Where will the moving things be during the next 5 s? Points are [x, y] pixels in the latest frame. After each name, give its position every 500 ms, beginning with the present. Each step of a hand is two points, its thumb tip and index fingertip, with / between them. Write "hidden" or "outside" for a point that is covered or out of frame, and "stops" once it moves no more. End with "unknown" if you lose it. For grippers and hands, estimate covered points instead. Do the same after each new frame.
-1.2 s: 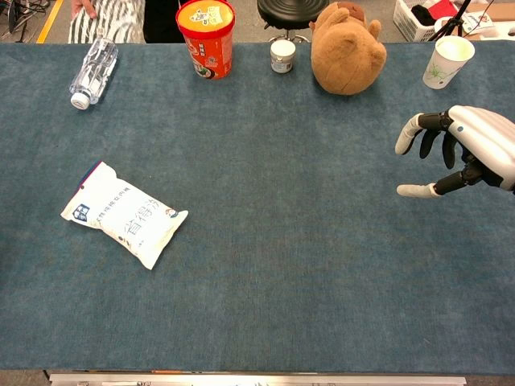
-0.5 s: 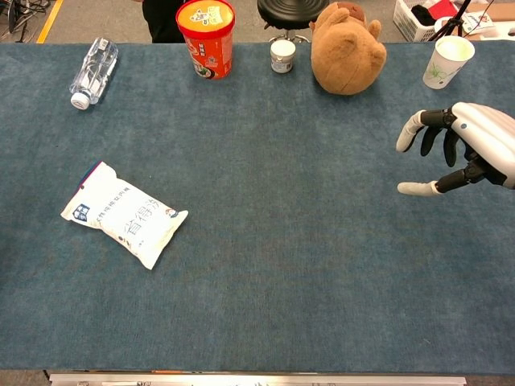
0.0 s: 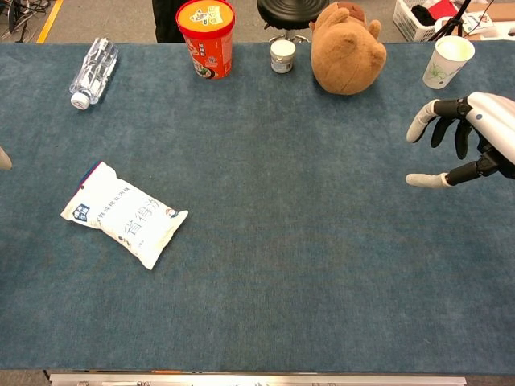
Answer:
left robot hand: [0, 205]/[9, 166] [0, 185]/[35, 154] [14, 187]/[68, 178] [27, 205]/[81, 186] [62, 231]/[94, 193] [86, 248]/[104, 197] [102, 252]/[120, 196] [121, 257]/[139, 192] [122, 264]/[140, 197] [125, 271]/[145, 201] [128, 270]/[150, 199]
right robot hand: [408, 179]/[410, 139] [412, 171]/[414, 130] [424, 146]/[426, 103] [429, 150]/[434, 109] [434, 151]/[439, 110] [437, 152]/[442, 112] [439, 154]/[445, 115] [442, 156]/[447, 117] [444, 157]/[449, 118] stops

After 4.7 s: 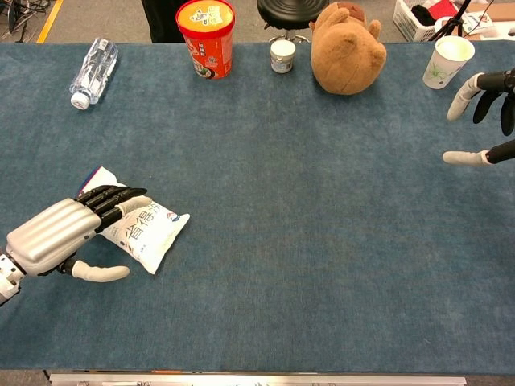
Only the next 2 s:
left robot hand: [127, 271]/[150, 200] [128, 270]/[151, 198] [125, 256]/[146, 182] [95, 209]/[101, 146] [43, 195]/[30, 150]
right robot hand: [445, 157]/[451, 118] [446, 157]/[452, 119] [448, 155]/[455, 116] [455, 152]/[461, 112] [485, 158]/[490, 117]

